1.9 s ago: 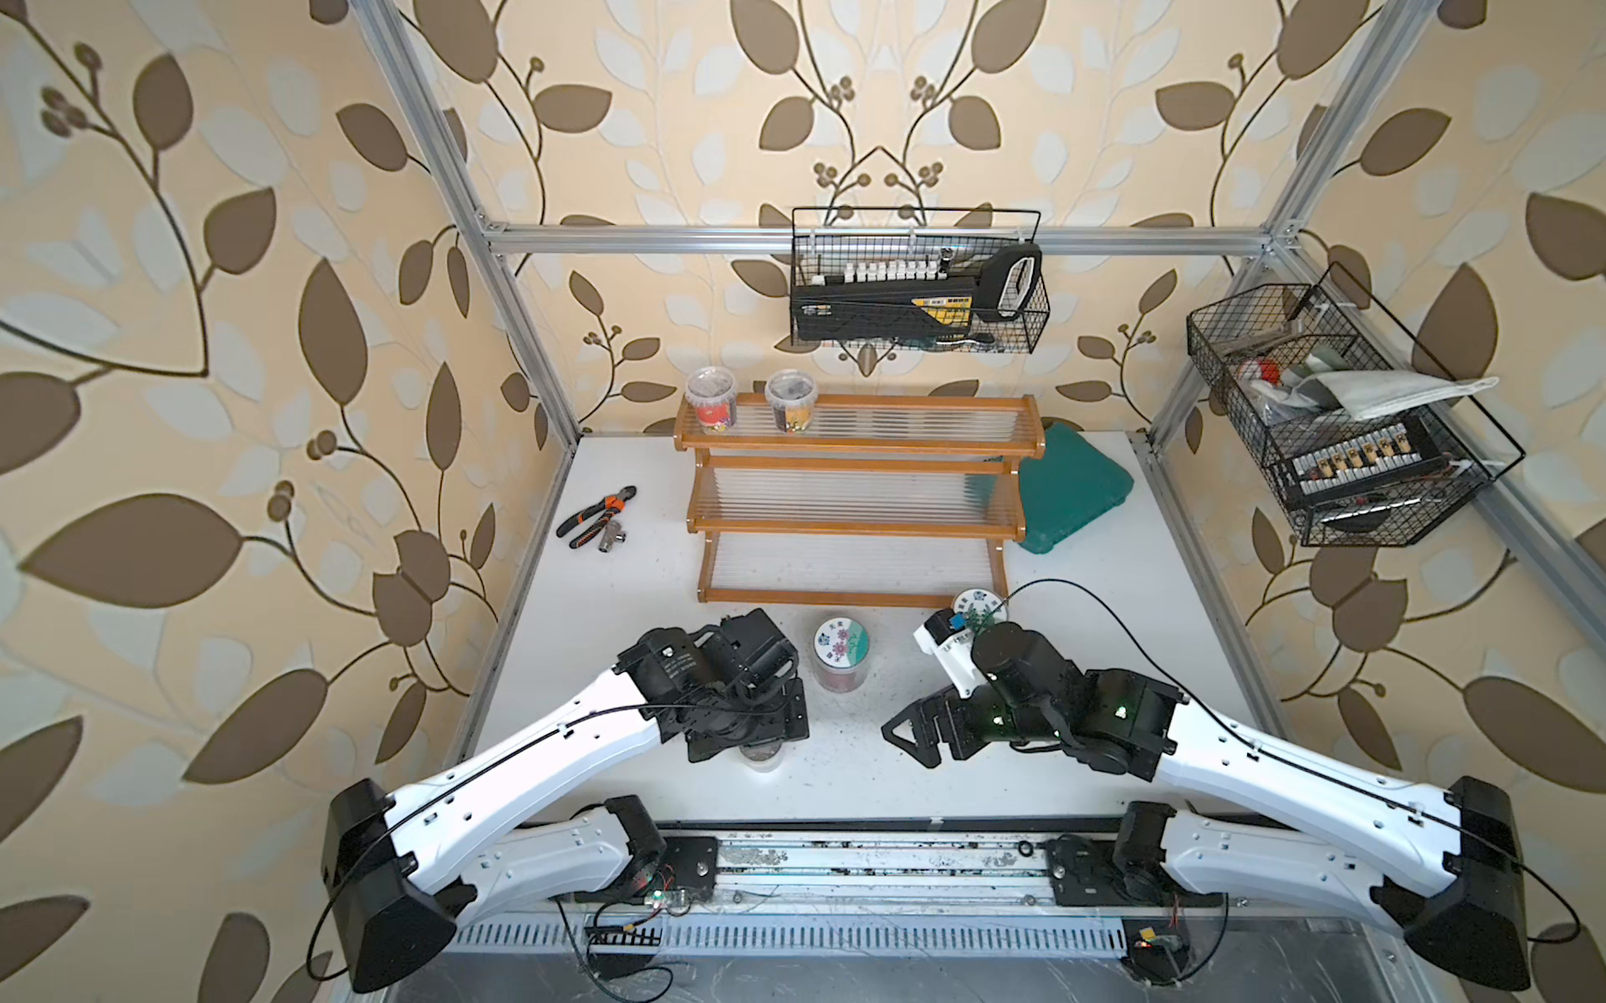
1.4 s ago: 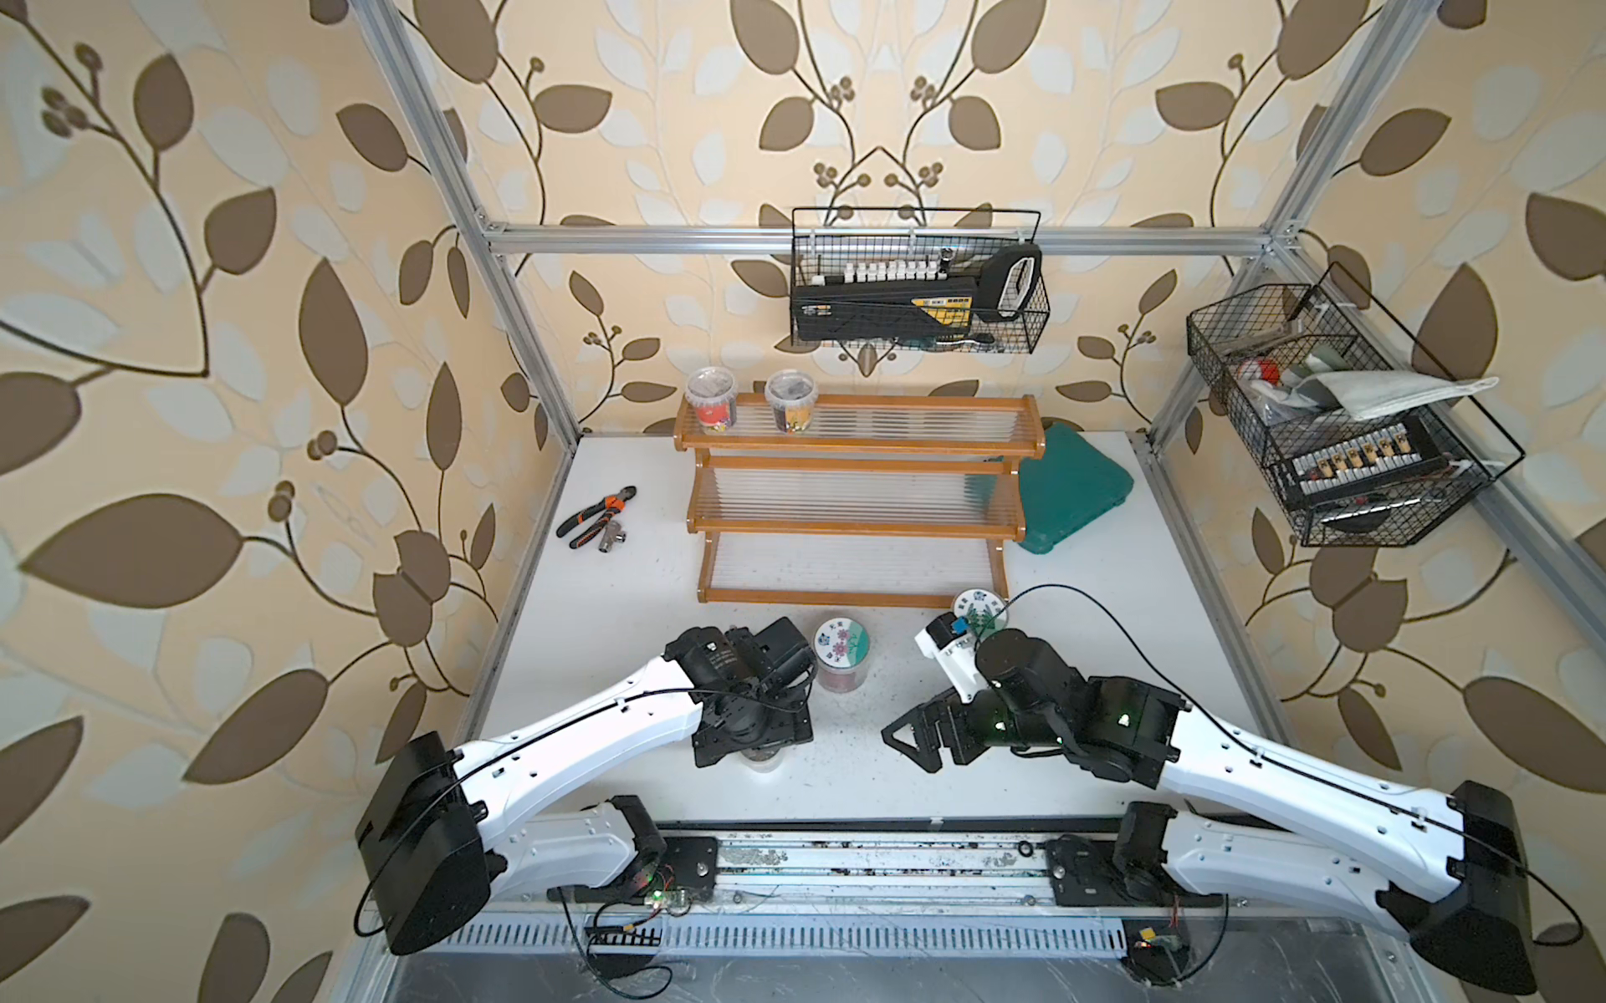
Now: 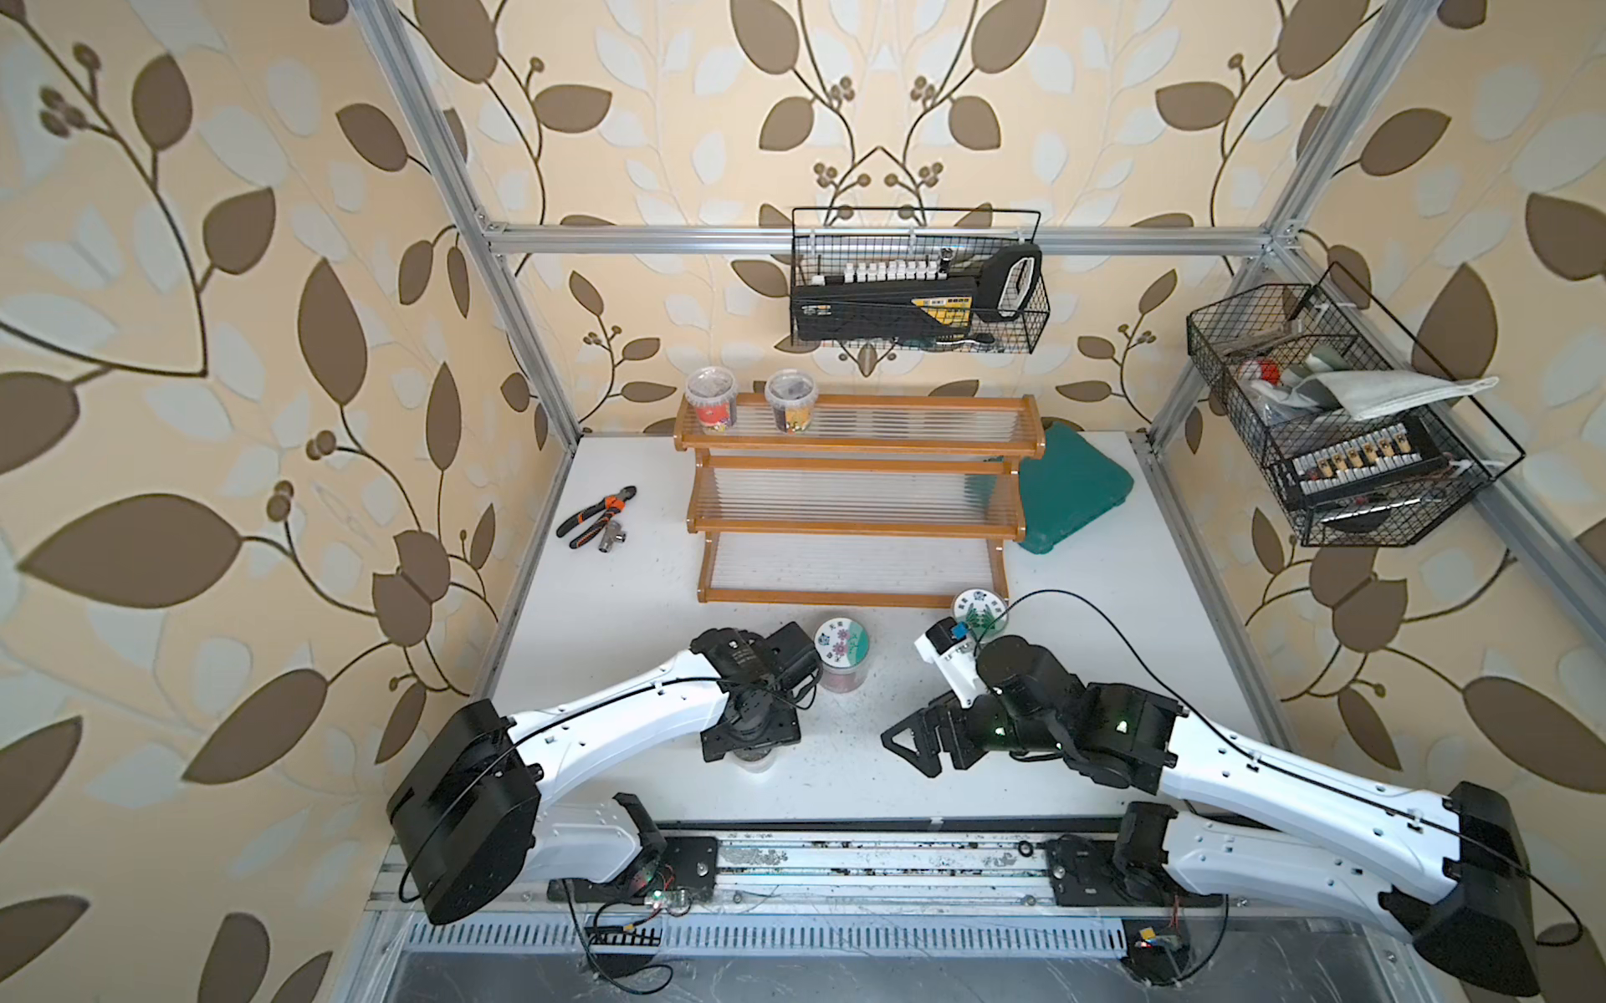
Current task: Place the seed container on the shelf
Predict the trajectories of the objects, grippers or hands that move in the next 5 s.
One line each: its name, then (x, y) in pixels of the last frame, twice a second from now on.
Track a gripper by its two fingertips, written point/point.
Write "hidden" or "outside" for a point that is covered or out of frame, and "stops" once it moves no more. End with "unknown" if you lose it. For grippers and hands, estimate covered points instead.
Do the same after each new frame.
small clear cup with purple seeds: (755, 745) (758, 714) (760, 683) (775, 674) (788, 672) (793, 675) (793, 675) (801, 676) (824, 653) (874, 546) (902, 451)
robot's left gripper: (726, 744)/(780, 733) (733, 712)/(785, 701) (732, 667)/(790, 661) (753, 675)/(809, 670) (768, 672)/(823, 666) (771, 676)/(826, 670) (768, 677)/(829, 671) (753, 659)/(829, 651) (690, 625)/(765, 609) (687, 637)/(761, 622) (690, 639)/(764, 623)
robot's right gripper: (884, 740)/(930, 712) (871, 735)/(907, 695) (835, 734)/(859, 663) (805, 743)/(830, 663) (789, 728)/(816, 656) (790, 707)/(811, 660) (792, 705)/(808, 666) (798, 698)/(813, 660) (818, 690)/(833, 653) (872, 569)/(893, 544) (897, 455)/(922, 439)

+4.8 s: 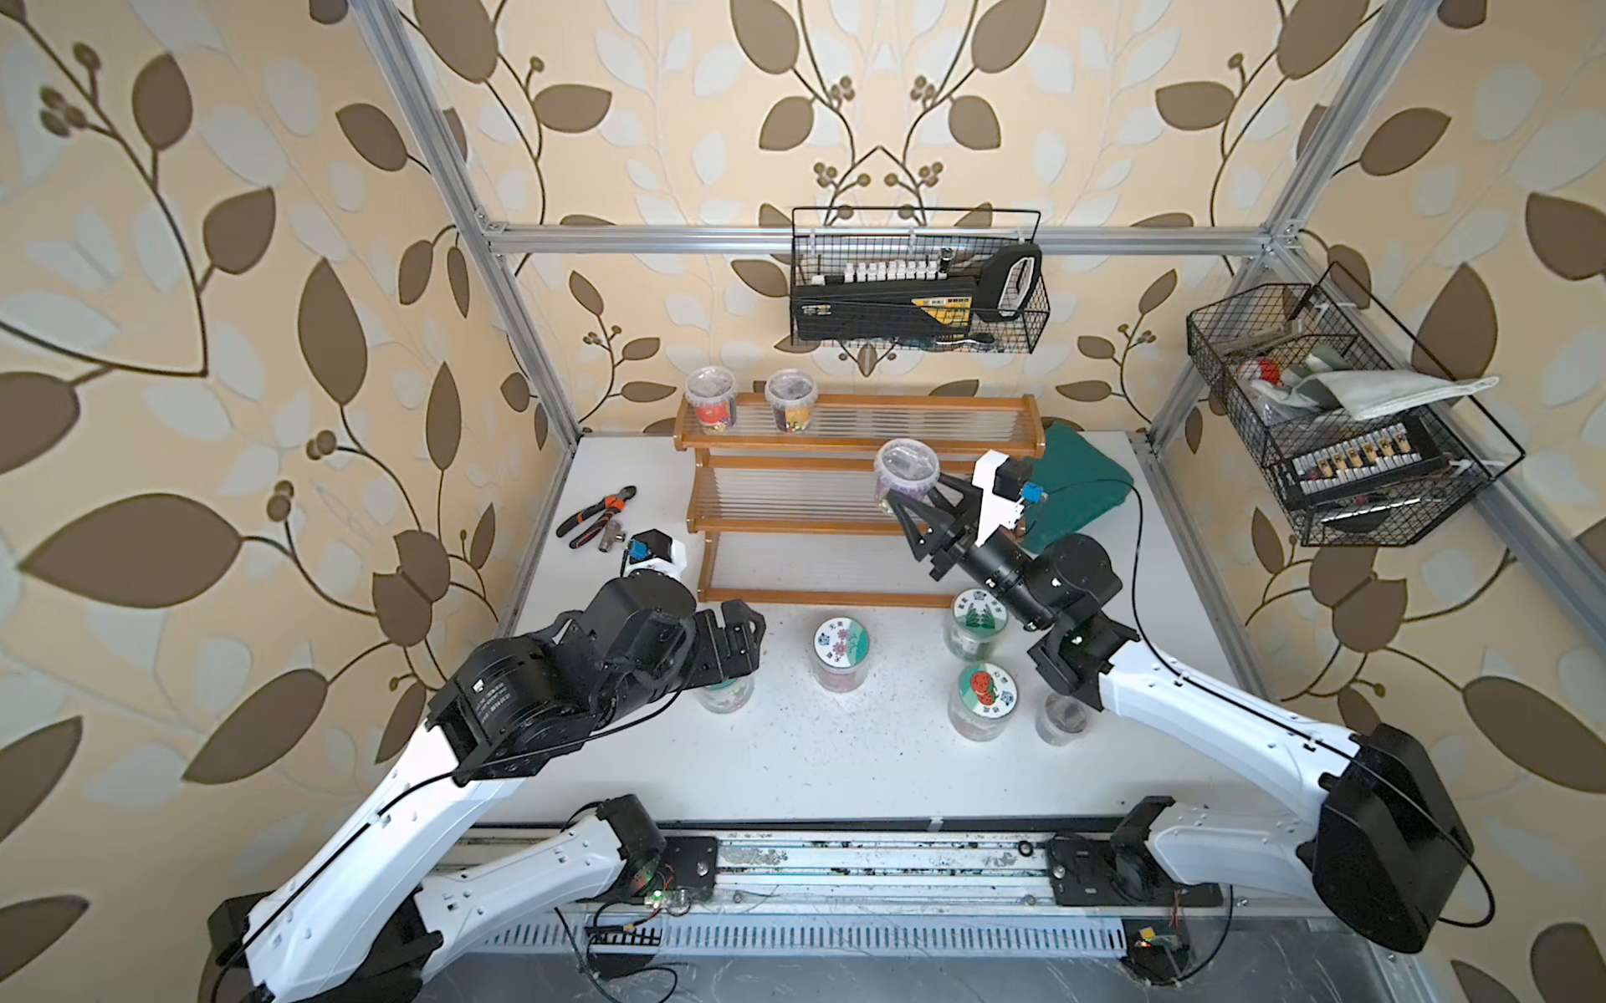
small clear cup with purple seeds: (906, 471) (896, 420) (884, 406) stops
robot's left gripper: (689, 640)/(763, 624) (690, 640)/(764, 624) (690, 640)/(764, 624) (687, 641)/(761, 624) (686, 640)/(759, 623) (686, 638)/(759, 621) (687, 639)/(761, 622) (688, 642)/(761, 626) (688, 643)/(761, 627) (697, 640)/(770, 626) (764, 636)/(834, 630)
robot's right gripper: (892, 493)/(916, 473) (884, 428)/(909, 415) (872, 418)/(898, 407) (868, 412)/(896, 401) (862, 413)/(903, 398) (868, 419)/(909, 403) (876, 423)/(909, 410) (874, 420)/(906, 407) (870, 420)/(909, 405) (909, 439)/(958, 419) (950, 528)/(1009, 520)

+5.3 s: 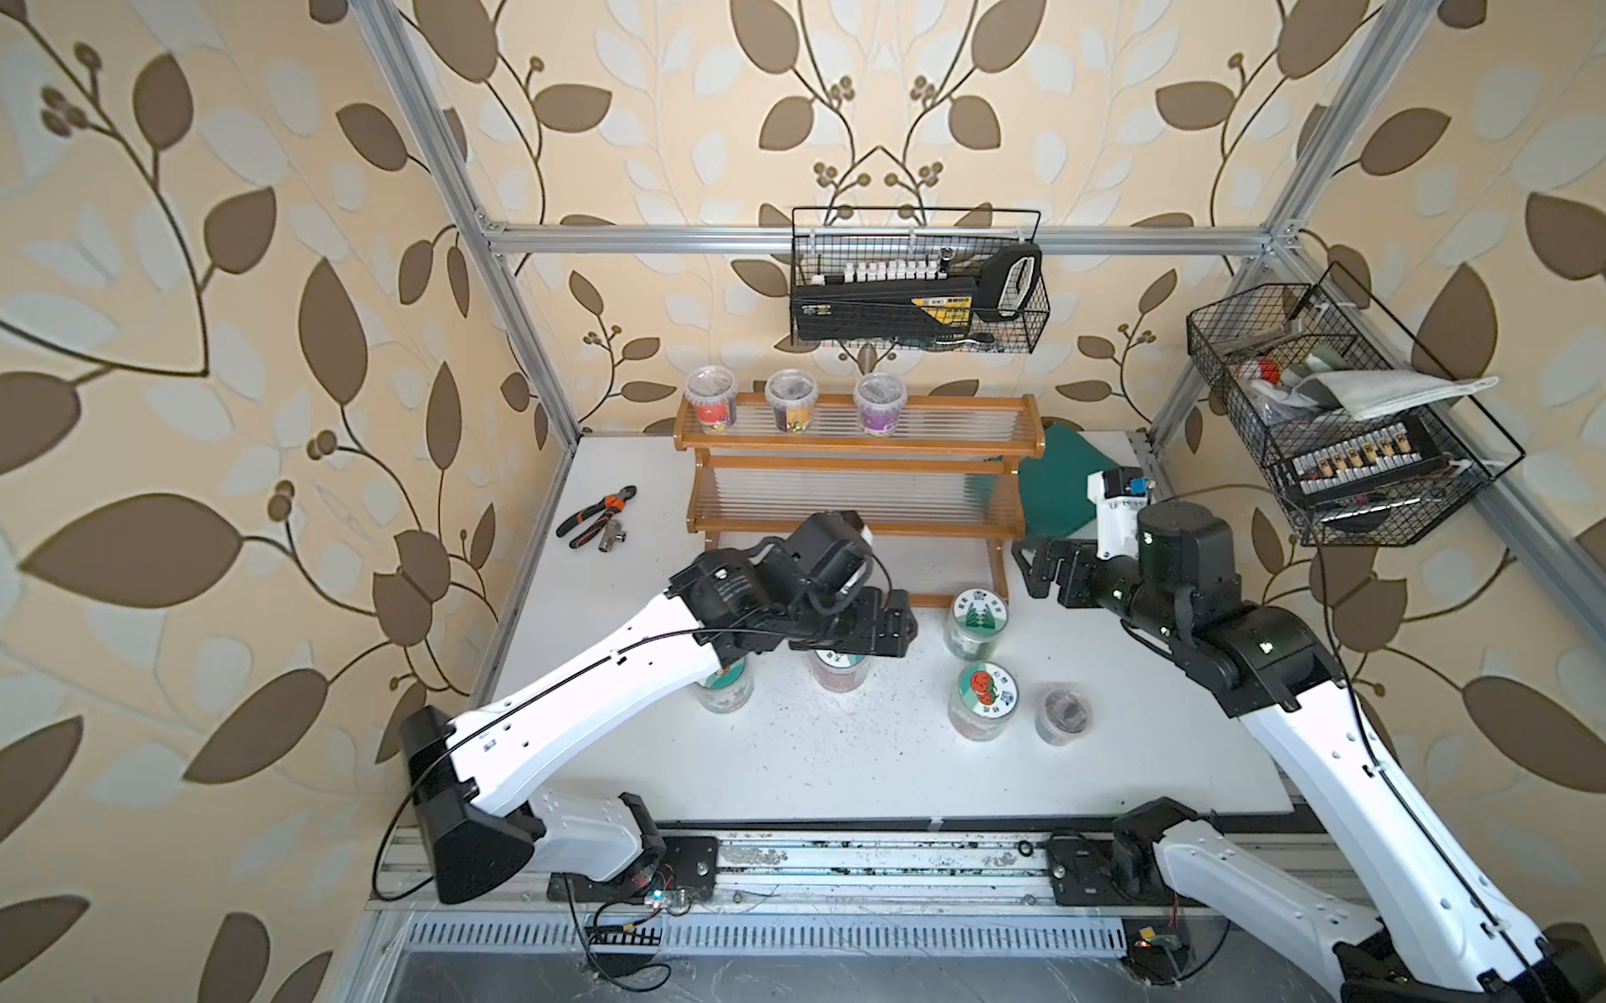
robot's left gripper: (846, 628)/(916, 632) (982, 653)/(1049, 693) (1016, 655)/(1068, 709) (1036, 668)/(1079, 728) (1045, 671)/(1084, 732) (1053, 681)/(1093, 743) (1064, 695)/(1106, 759) (1057, 693)/(1100, 757) (1054, 696)/(1098, 759) (1059, 704)/(1094, 754) (1050, 706)/(1083, 749)
robot's right gripper: (1015, 547)/(1082, 550) (1084, 567)/(1156, 586) (1094, 571)/(1166, 593) stops

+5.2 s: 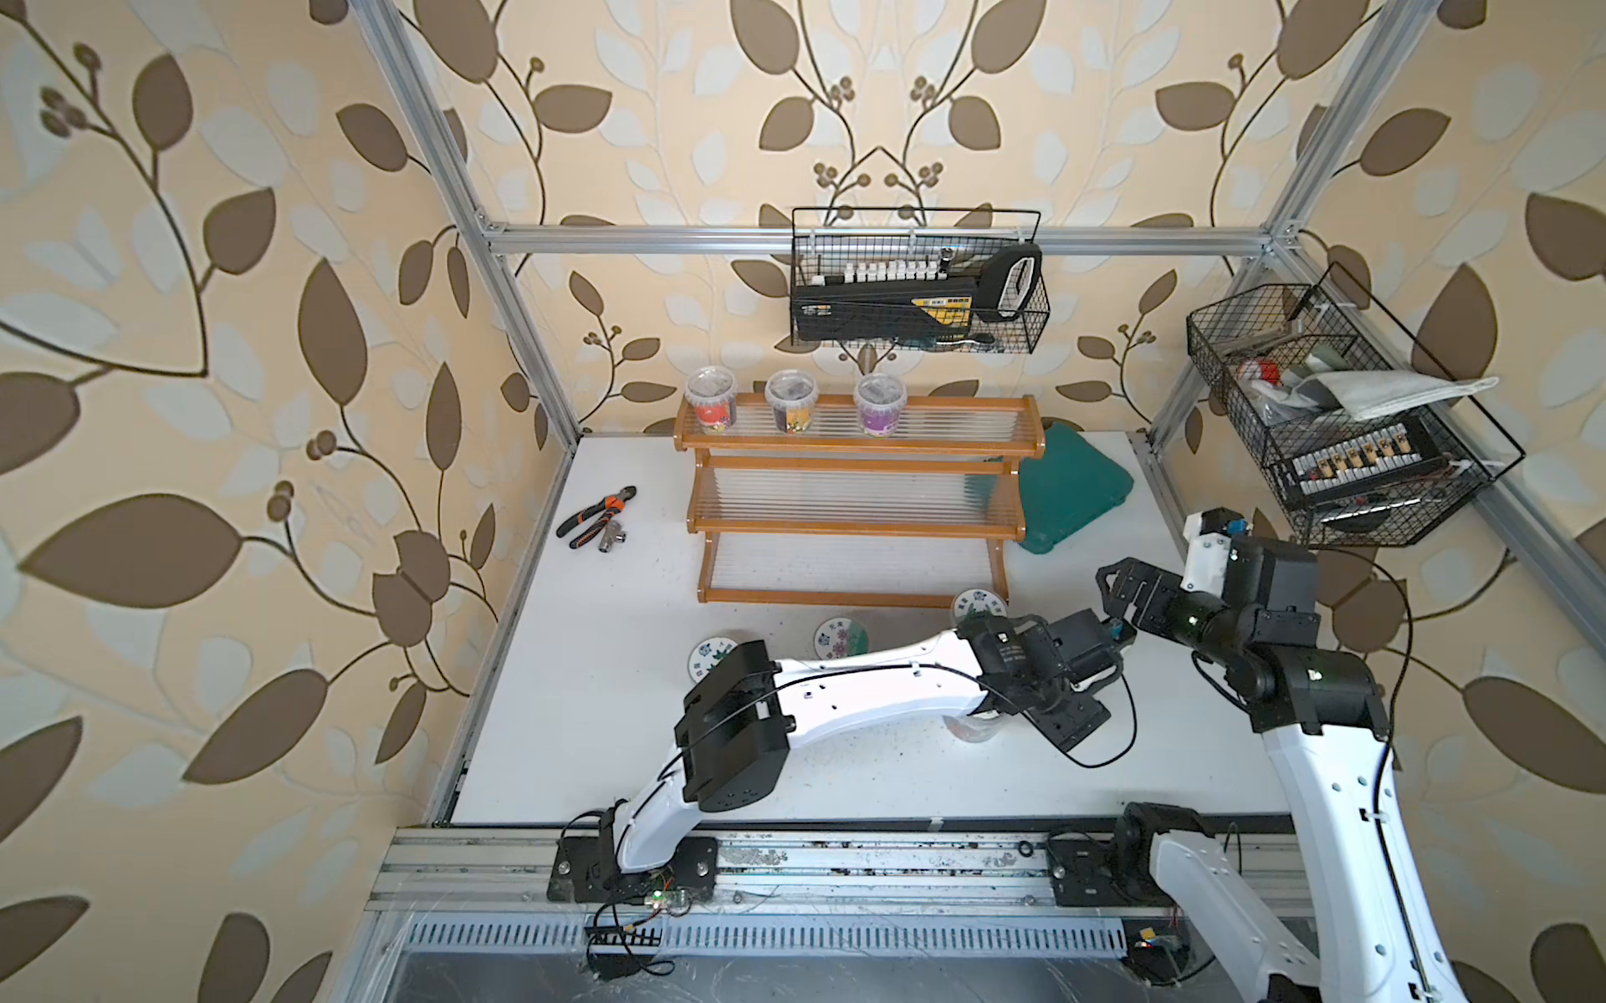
small clear cup with dark reddish seeds: hidden hidden hidden hidden hidden hidden hidden (903, 604) (953, 522) (998, 425) (990, 404)
robot's left gripper: (1053, 683)/(1090, 726) (952, 610)/(1001, 637) (862, 582)/(916, 593) (858, 593)/(912, 601) (865, 599)/(918, 607) (870, 597)/(922, 605) (869, 596)/(923, 605) (831, 559)/(909, 573) (764, 573)/(841, 585) (748, 585)/(823, 595) (743, 587)/(818, 598)
robot's right gripper: (1100, 572)/(1166, 597) (1075, 562)/(1129, 574) (979, 613)/(1007, 571) (882, 682)/(911, 604) (873, 651)/(916, 582) (874, 637)/(908, 586) (880, 628)/(904, 592) (887, 634)/(910, 601) (931, 537)/(961, 516) (986, 427)/(1016, 418) (971, 408)/(1001, 401)

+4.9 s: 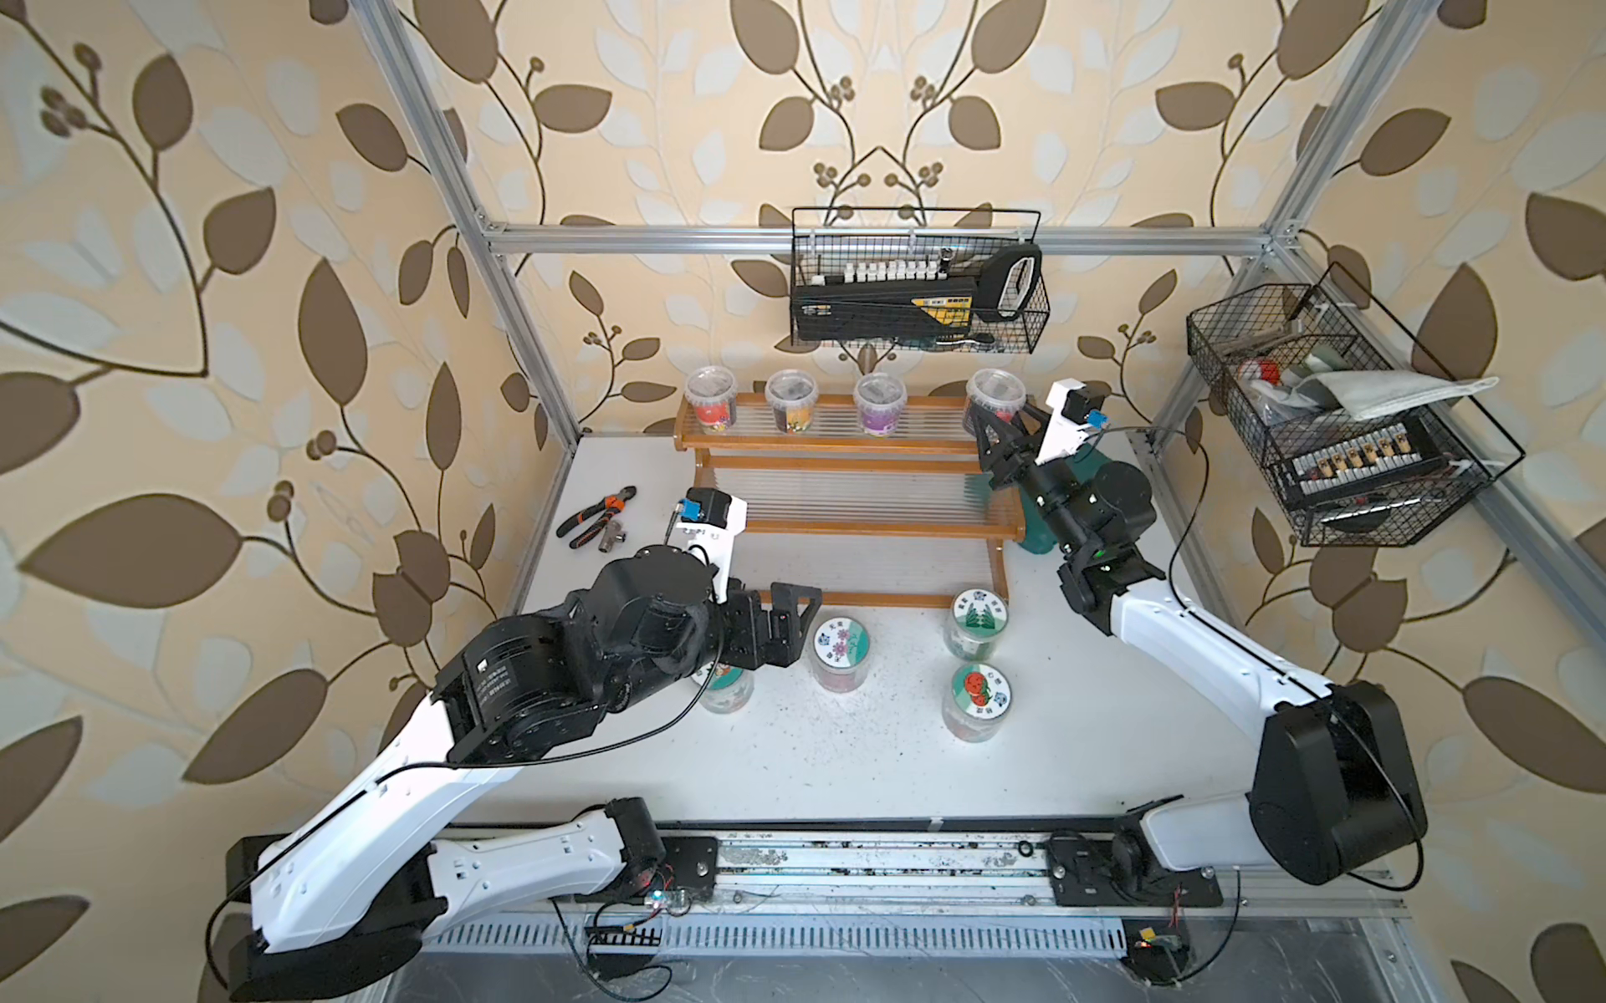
robot's right gripper: (977, 406)/(1006, 399) (963, 417)/(992, 410) (962, 420)/(993, 412) (954, 422)/(1003, 408) (964, 425)/(1011, 412) (974, 431)/(1007, 423) (976, 430)/(1006, 422) (975, 427)/(1006, 419) (974, 422)/(1005, 414) (977, 436)/(1021, 423) (985, 483)/(1040, 469)

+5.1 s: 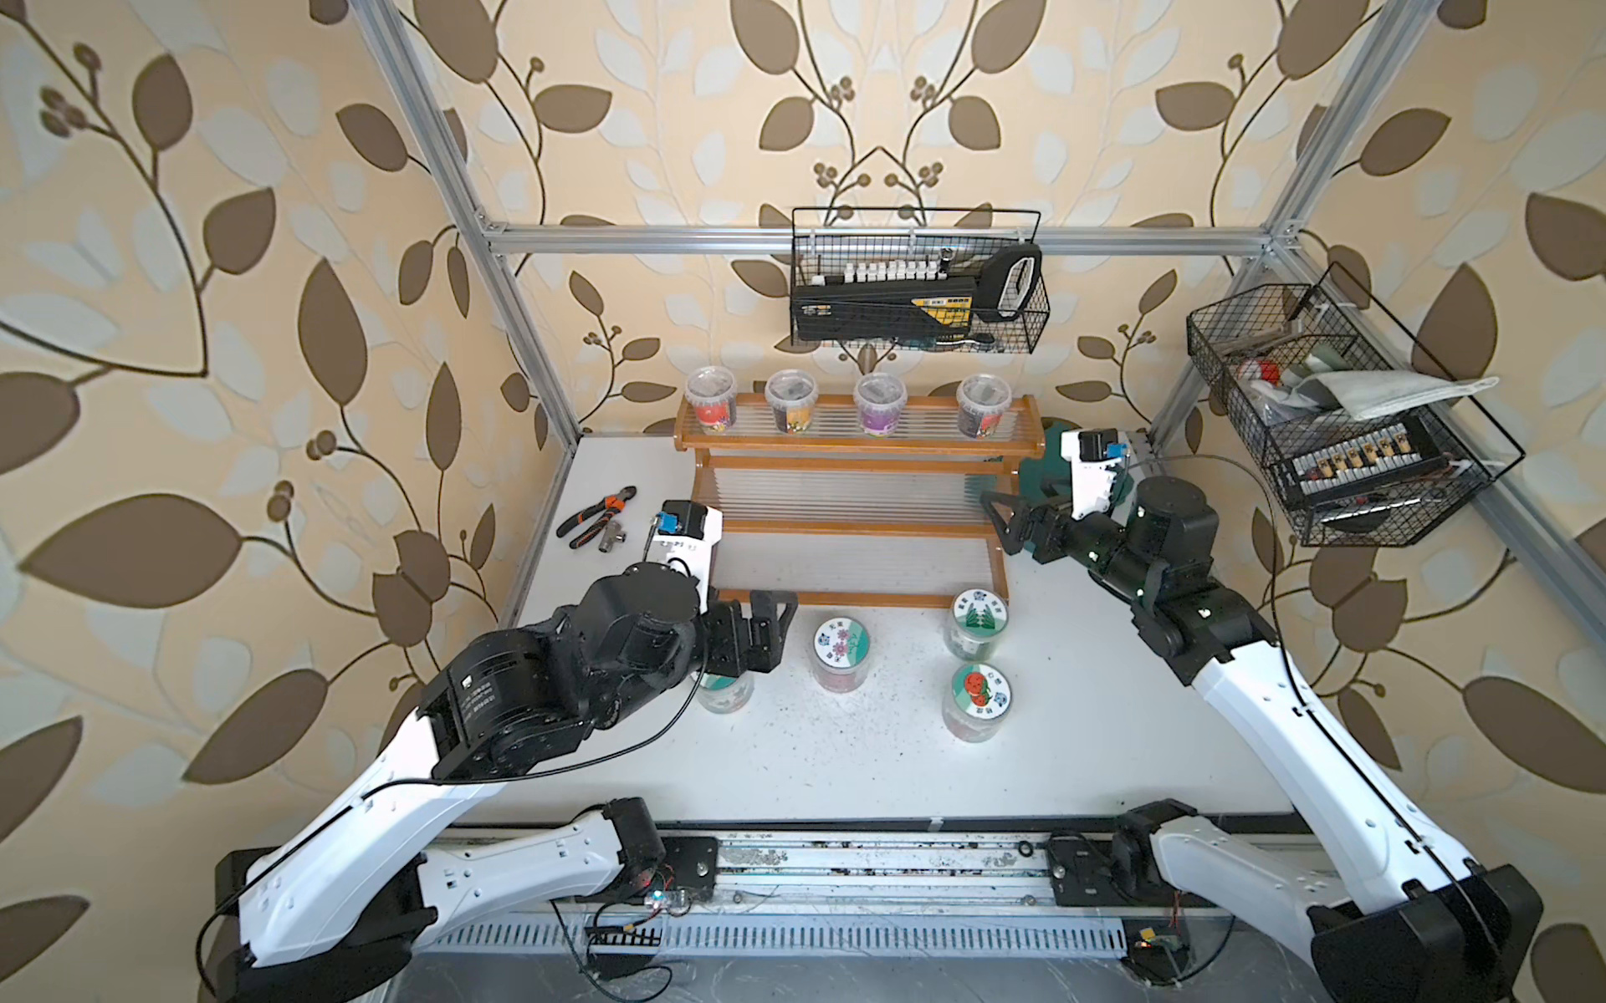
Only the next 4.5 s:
clear jar with purple flower lid: (841, 652) (841, 652) (841, 652) (841, 652) (841, 652) (841, 652) (841, 652) (847, 648) (879, 631) (916, 636)
robot's left gripper: (717, 594)/(794, 602) (689, 614)/(768, 617) (685, 634)/(764, 632) (692, 651)/(769, 645) (701, 655)/(775, 647) (703, 653)/(777, 646) (704, 652)/(778, 645) (710, 650)/(782, 643) (739, 635)/(809, 638) (814, 614)/(868, 654)
robot's right gripper: (984, 496)/(1038, 483) (947, 571)/(998, 558) (879, 630)/(934, 600) (834, 671)/(892, 639) (822, 676)/(882, 647) (821, 668)/(881, 642) (815, 658)/(874, 635) (821, 656)/(870, 636) (855, 640)/(907, 617) (895, 648)/(947, 620)

